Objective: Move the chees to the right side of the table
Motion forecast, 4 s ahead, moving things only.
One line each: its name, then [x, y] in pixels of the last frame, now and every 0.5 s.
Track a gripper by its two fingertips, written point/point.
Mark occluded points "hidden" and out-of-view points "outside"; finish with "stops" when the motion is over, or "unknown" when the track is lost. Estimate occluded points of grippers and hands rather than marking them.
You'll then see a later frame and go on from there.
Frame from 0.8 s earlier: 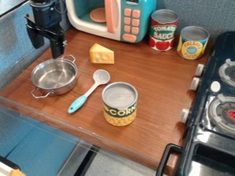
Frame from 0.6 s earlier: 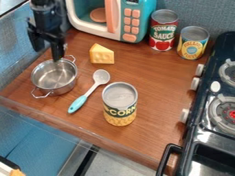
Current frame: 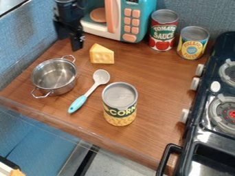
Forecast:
yellow cheese wedge: [101, 55] [101, 55] [101, 55] [100, 55] [98, 48] [117, 49] [149, 65] [153, 73] [154, 75]
black robot gripper: [63, 39]/[77, 50] [92, 36]/[100, 48] [102, 46]/[107, 58] [102, 55]/[105, 62] [104, 50]/[108, 55] [124, 50]/[131, 54] [153, 66]/[161, 70] [156, 72]/[164, 76] [142, 68]/[163, 78]

